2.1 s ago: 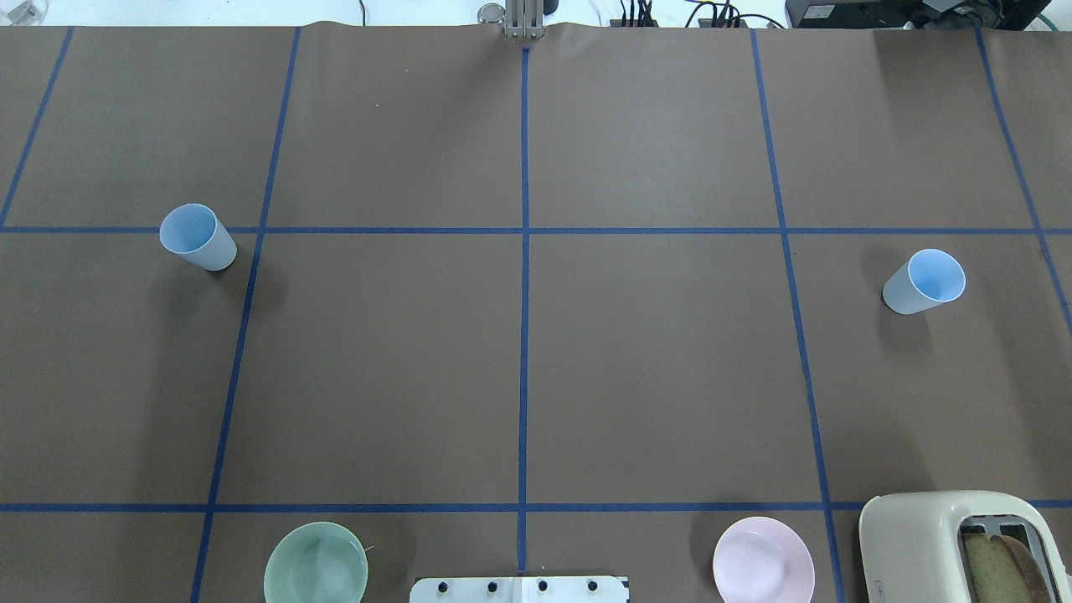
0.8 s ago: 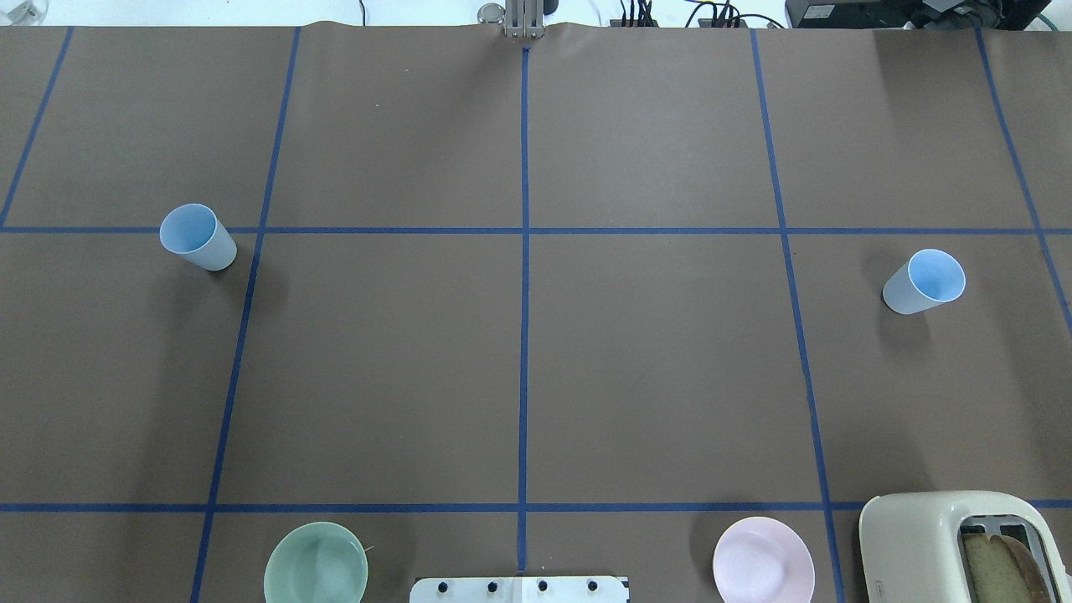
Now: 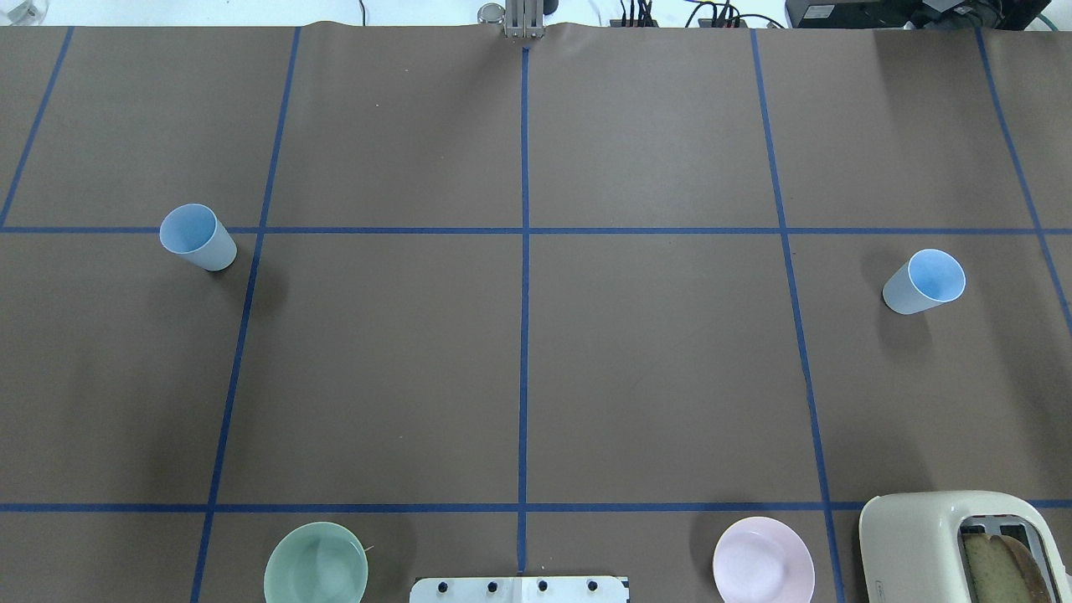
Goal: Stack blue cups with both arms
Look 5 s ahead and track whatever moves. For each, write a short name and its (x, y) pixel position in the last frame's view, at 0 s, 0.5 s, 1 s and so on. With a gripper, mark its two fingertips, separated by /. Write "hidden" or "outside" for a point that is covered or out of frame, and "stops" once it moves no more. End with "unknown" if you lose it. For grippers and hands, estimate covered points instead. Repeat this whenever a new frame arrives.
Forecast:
light blue cup: (198, 236) (198, 236) (198, 236) (198, 236) (198, 236) (201, 234) (250, 235) (348, 245) (446, 254) (487, 281) (526, 308)
robot's left gripper: outside outside outside (66, 184)/(128, 189) (136, 206)/(194, 214) (165, 221)/(183, 224) (190, 216)/(191, 217) (272, 191)/(273, 191) (412, 240)/(414, 240) (492, 288)/(493, 288) (499, 302)/(500, 302)
robot's right gripper: outside outside outside (1057, 150)/outside (1055, 156)/outside stops

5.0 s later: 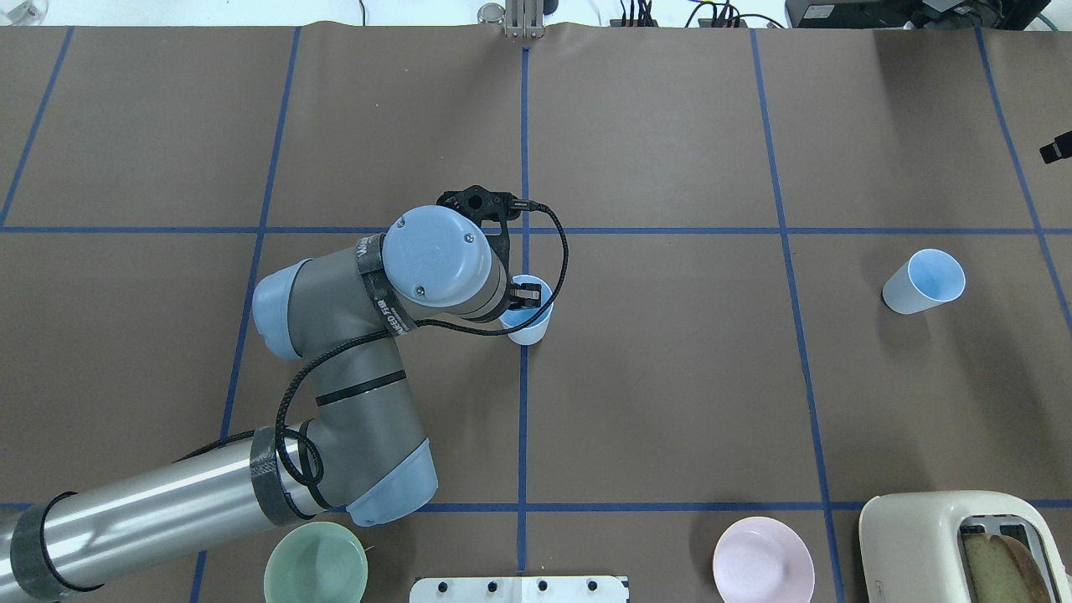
light blue cup: (925, 280) (925, 280) (925, 280) (925, 280) (925, 280) (925, 280) (925, 280) (925, 280) (913, 271) (865, 234) (814, 197)
robot's left gripper: (499, 302)/(500, 302) (490, 304)/(511, 305) (417, 262)/(483, 266) (203, 156)/(272, 174) outside outside outside outside outside outside outside
robot's right gripper: (1047, 154)/outside (1047, 154)/outside (1044, 154)/outside (1041, 154)/outside (1016, 169)/outside (973, 197)/(1032, 186) (959, 240)/(1017, 226) (938, 265)/(992, 249) (938, 264)/(960, 257) (928, 256)/(929, 255) (841, 186)/(842, 186)

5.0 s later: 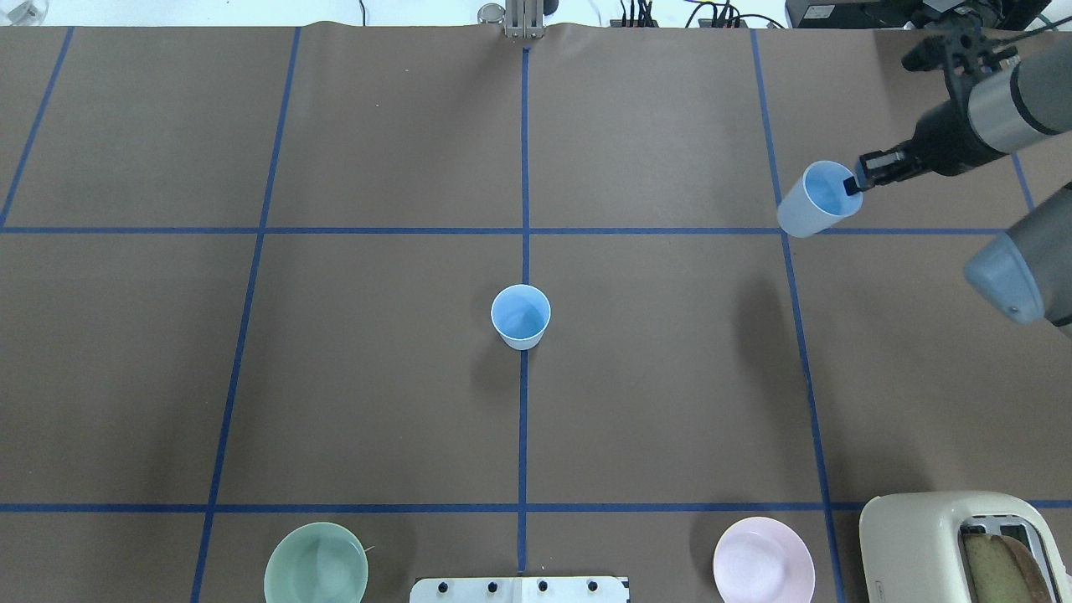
light blue cup: (819, 198) (666, 191) (547, 266) (532, 287) (519, 305) stops
robot's right gripper: (845, 188)/(846, 188) (687, 178)/(689, 178) (576, 260)/(578, 261) (556, 296)/(558, 296) (548, 300)/(550, 301) (543, 300)/(545, 300) (537, 301)/(557, 302) (529, 256)/(595, 262) (653, 150)/(725, 148) (869, 95)/(938, 79) outside

